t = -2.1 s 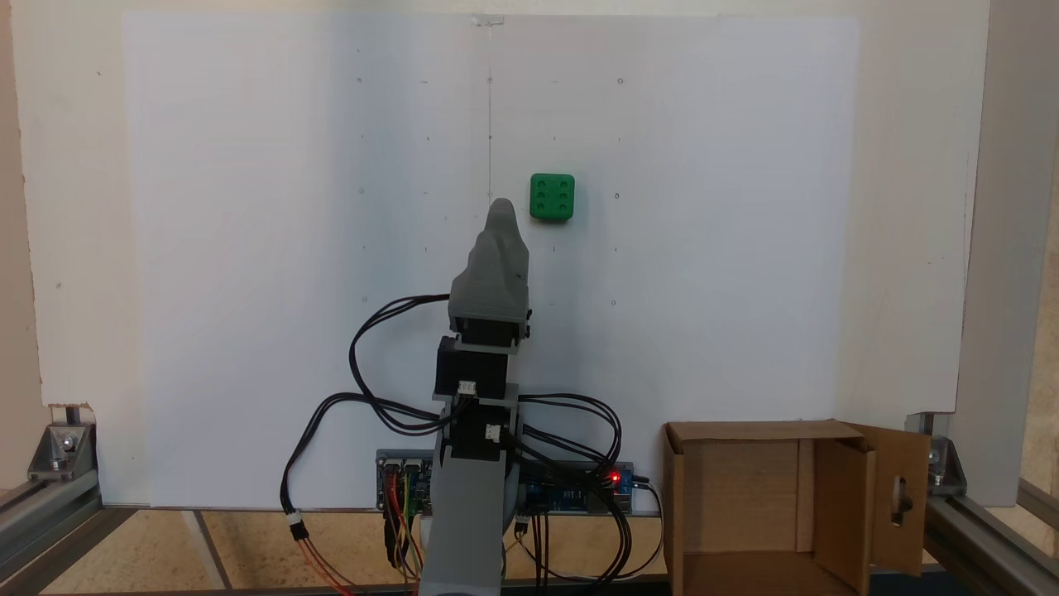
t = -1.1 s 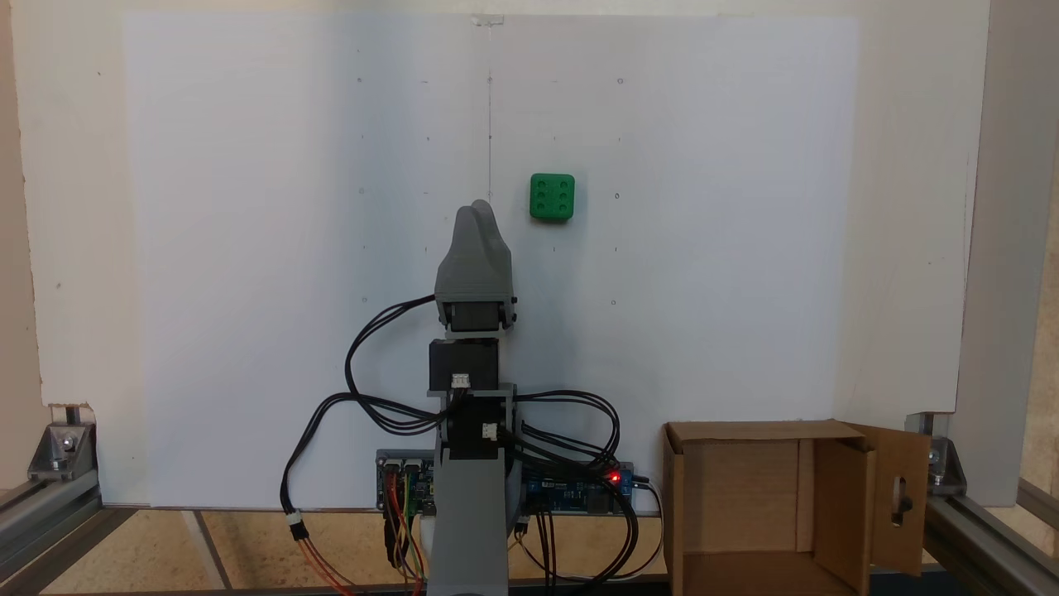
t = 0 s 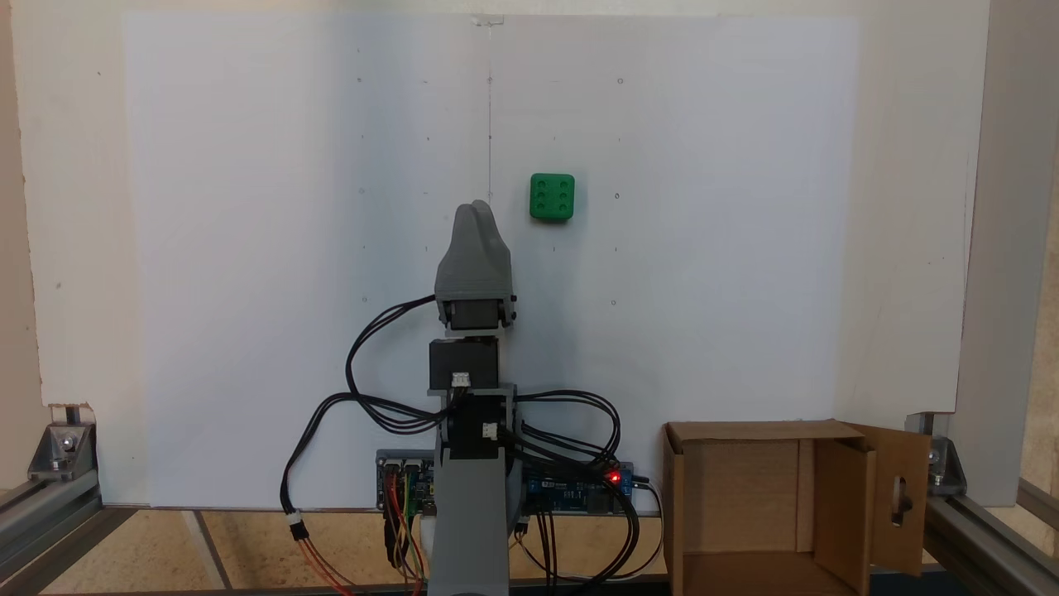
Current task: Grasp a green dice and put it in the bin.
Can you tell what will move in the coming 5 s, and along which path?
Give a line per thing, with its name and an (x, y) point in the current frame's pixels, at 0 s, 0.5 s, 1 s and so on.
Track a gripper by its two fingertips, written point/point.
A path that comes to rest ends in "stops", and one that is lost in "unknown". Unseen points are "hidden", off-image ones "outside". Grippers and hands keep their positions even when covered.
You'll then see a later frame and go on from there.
gripper: (463, 210)/(472, 207) (480, 157)/(486, 181) (490, 157)/(489, 198) (511, 193)/(502, 250) (531, 236)/(511, 302) (563, 185)/(537, 253) (553, 168)/(542, 241) (553, 162)/(543, 234) (552, 161)/(542, 231) (552, 148)/(543, 216) (548, 142)/(541, 208)

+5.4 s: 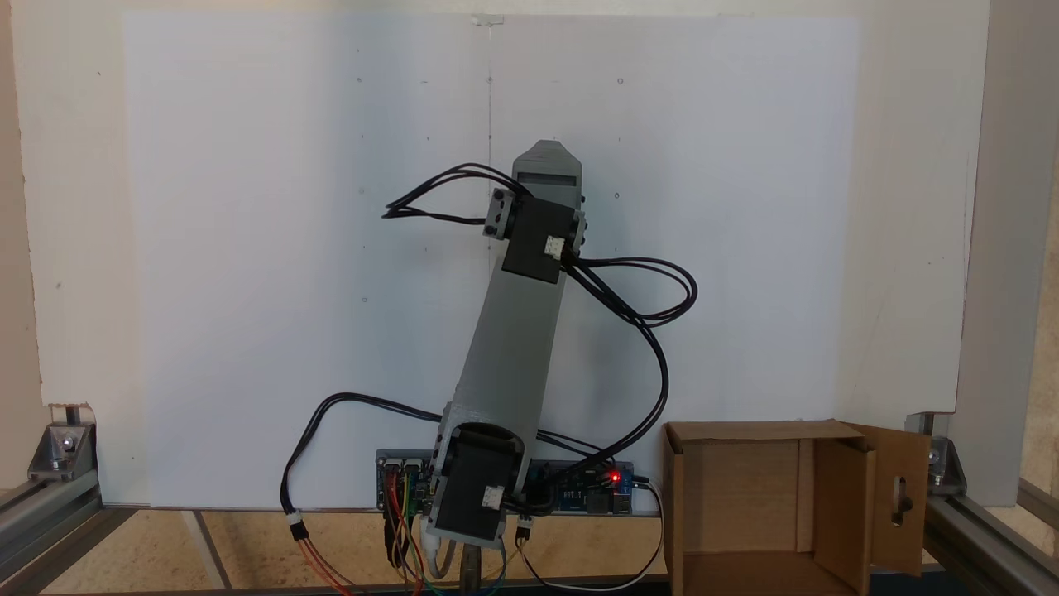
green dice: hidden hidden hidden hidden hidden hidden hidden hidden hidden (683, 349) (757, 510)
gripper: (550, 135)/(543, 200) (550, 134)/(543, 198) (554, 130)/(547, 194) (558, 129)/(551, 193) (556, 137)/(550, 194) (558, 133)/(553, 190) (567, 137)/(561, 189) (562, 157)/(559, 188) (574, 156)/(566, 191) (688, 283)/(660, 309) (820, 528)/(780, 526)

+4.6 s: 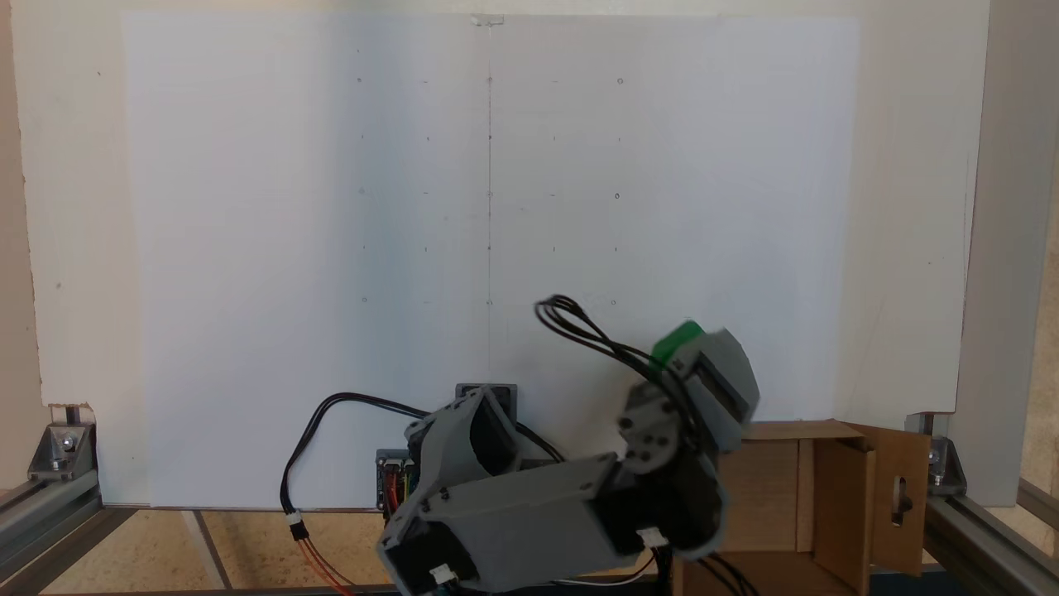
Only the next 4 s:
green dice: (683, 349) (764, 521) (776, 503) (766, 473) stops
gripper: (733, 332)/(700, 352) (828, 546)/(788, 543) (829, 516)/(792, 516) (930, 513)/(845, 500) (706, 187)/(654, 232) (496, 138)/(493, 180) (492, 151)/(491, 173) (480, 196)/(482, 187) (481, 217)/(483, 203)

